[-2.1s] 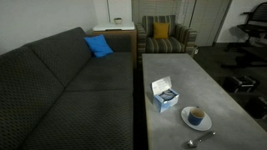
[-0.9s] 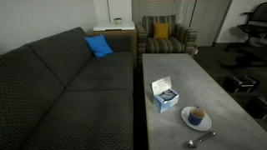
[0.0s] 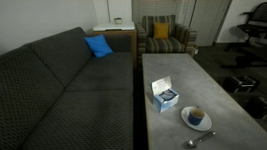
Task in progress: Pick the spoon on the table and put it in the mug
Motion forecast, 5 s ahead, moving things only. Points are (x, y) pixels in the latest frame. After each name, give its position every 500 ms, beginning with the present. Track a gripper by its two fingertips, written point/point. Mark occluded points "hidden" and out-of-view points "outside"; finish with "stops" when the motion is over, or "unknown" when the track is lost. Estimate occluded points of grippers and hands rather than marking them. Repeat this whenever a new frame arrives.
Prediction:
gripper: outside outside outside outside outside outside (248, 41)/outside (223, 59)/(246, 71) (207, 79)/(231, 90) (197, 95)/(220, 104) (188, 106)/(211, 112)

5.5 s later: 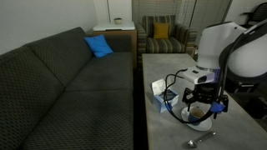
gripper: (189, 110)/(213, 116) (183, 119)/(207, 124) (179, 135)/(202, 143) (182, 139)/outside (187, 134)/(207, 147) (193, 131)/(213, 146) (198, 131)/(215, 144) (203, 132)/(214, 141) (208, 134)/(213, 138) (209, 135)/(213, 138) (225, 141)/(229, 145)

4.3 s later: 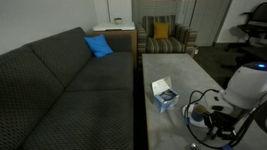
metal spoon: (203, 141) hidden hidden (231, 144) (234, 127) (231, 114) (222, 105) (211, 102) (204, 102) (201, 102) (204, 100)
gripper: (209, 135)/(212, 138) (215, 137)/(219, 140) (241, 147)/outside (244, 140)/(248, 145) (251, 123)/(254, 127) (251, 111)/(253, 115) (240, 102)/(242, 106) (230, 93)/(232, 96) (216, 98)/(218, 101) (215, 97)/(217, 100) (212, 92)/(215, 95)

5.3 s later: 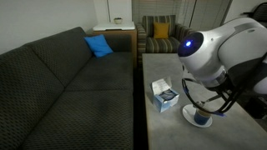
metal spoon: (209, 100) (215, 102) (218, 104) (214, 107) (210, 110) (210, 111) (205, 109) (204, 109) (205, 108) stops
gripper: (221, 93)/(224, 96) (234, 94)/(237, 97) (234, 96)/(237, 99) (227, 99)/(229, 102) (225, 100)/(228, 103) (222, 103)/(225, 106) (218, 101)/(221, 104) (212, 99)/(220, 108) (207, 94)/(220, 109) (199, 88)/(213, 103) (203, 98)/(225, 114)

